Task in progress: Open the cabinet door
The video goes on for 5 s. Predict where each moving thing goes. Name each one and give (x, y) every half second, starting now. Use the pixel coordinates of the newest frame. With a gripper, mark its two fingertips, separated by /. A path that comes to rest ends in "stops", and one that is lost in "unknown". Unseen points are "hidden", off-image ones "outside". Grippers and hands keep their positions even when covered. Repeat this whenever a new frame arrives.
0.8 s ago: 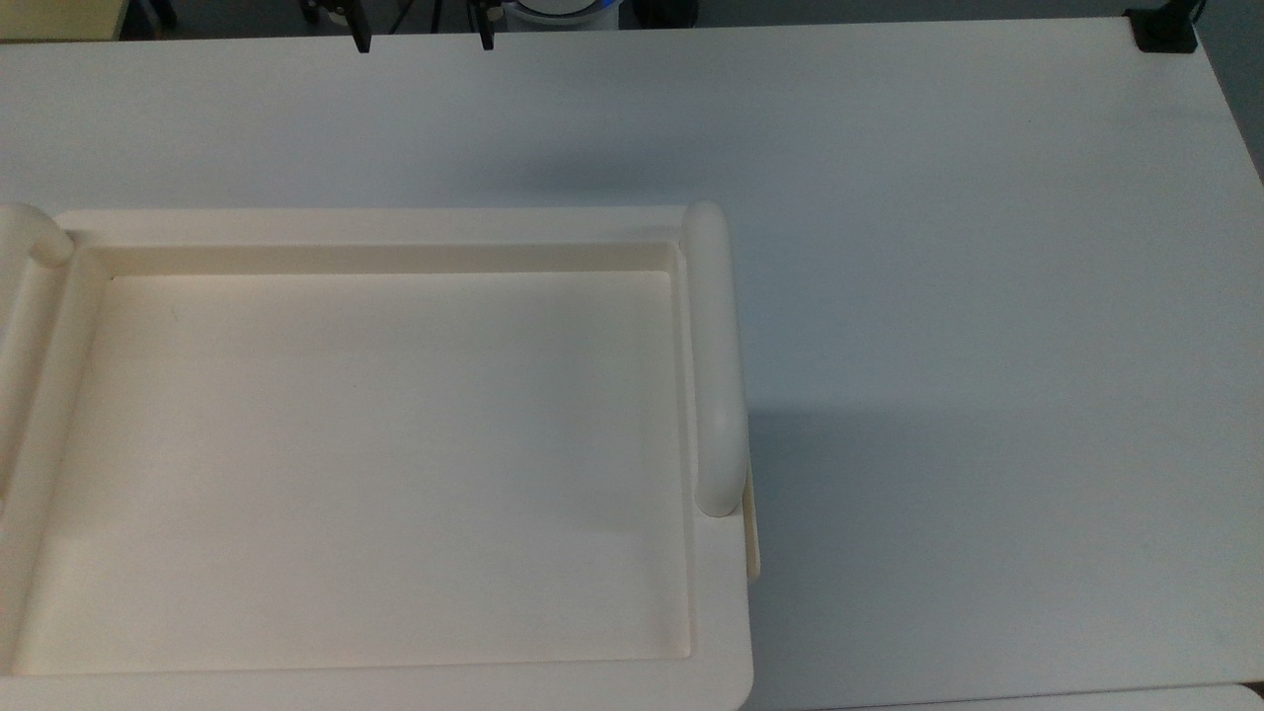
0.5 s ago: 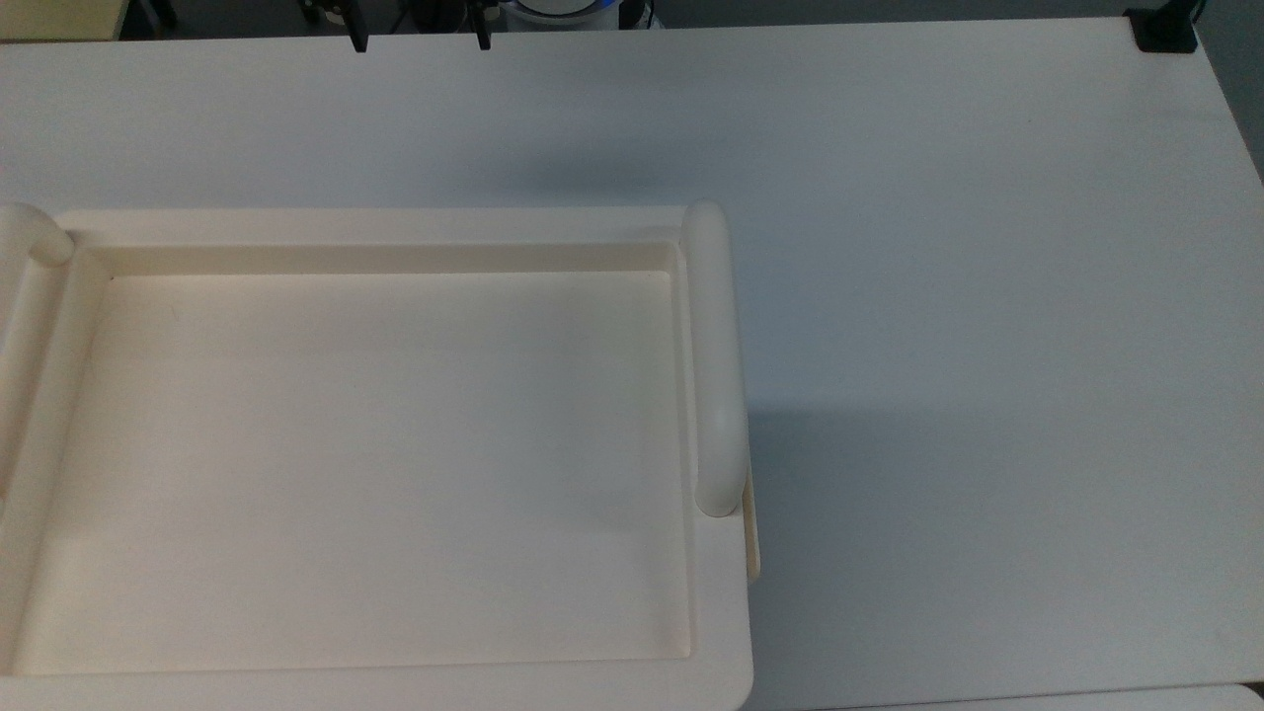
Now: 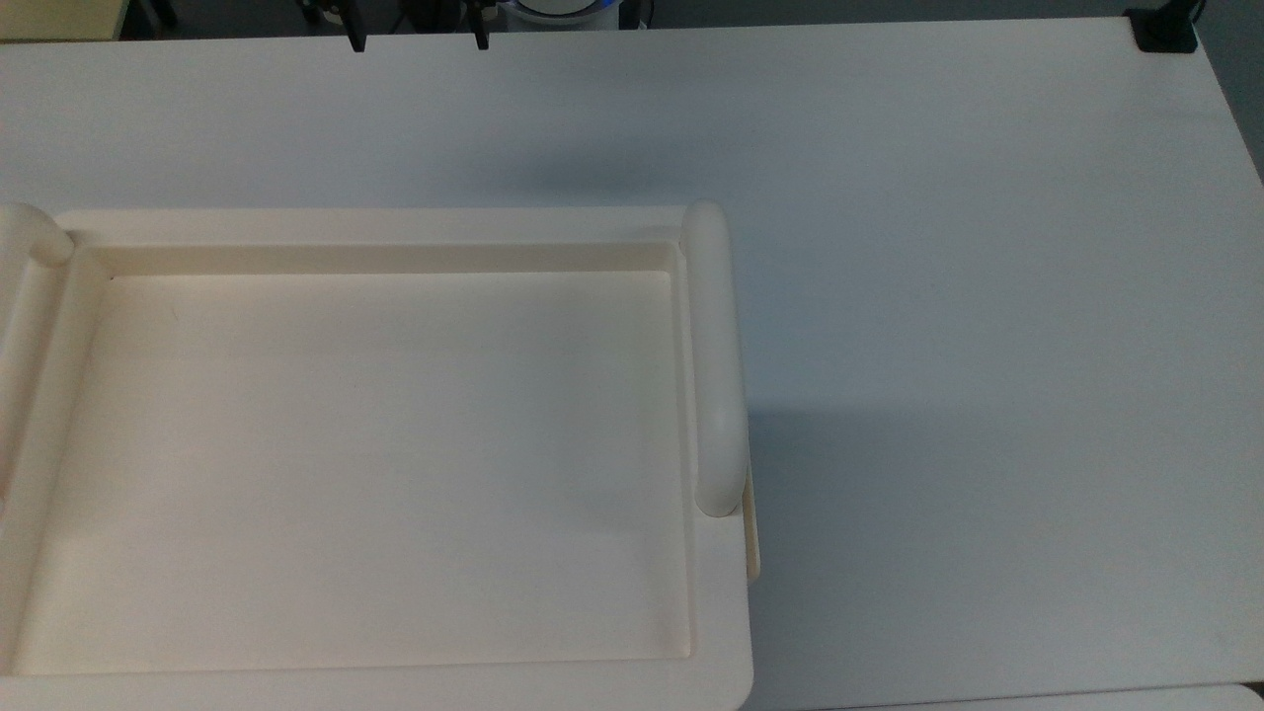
gripper: (372, 48)/(483, 46) (372, 48)/(483, 46) (371, 50)/(482, 45) (356, 49)/(468, 37) (379, 75)/(480, 64) (460, 137)/(542, 123) (526, 200)/(579, 191) (558, 238)/(614, 229) (556, 266)/(621, 256) (577, 276)/(631, 268) (589, 282)/(636, 275)

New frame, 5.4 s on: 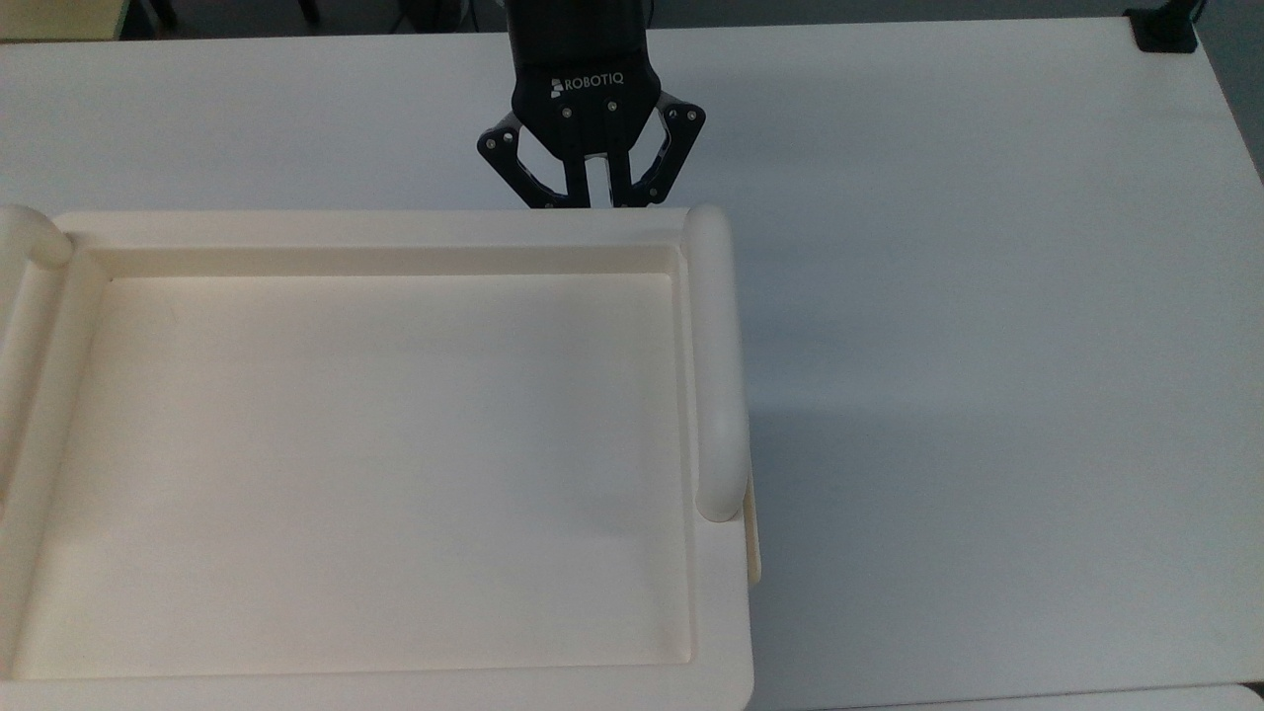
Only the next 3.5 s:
cream plastic cabinet door: hidden hidden (419, 273) (394, 234) (320, 192) (244, 161) (203, 159) (192, 162)
gripper: (602, 281)/(621, 278) (601, 272)/(620, 269) (586, 208)/(605, 205) (517, 142)/(554, 136) (290, 56)/(406, 37) outside outside outside

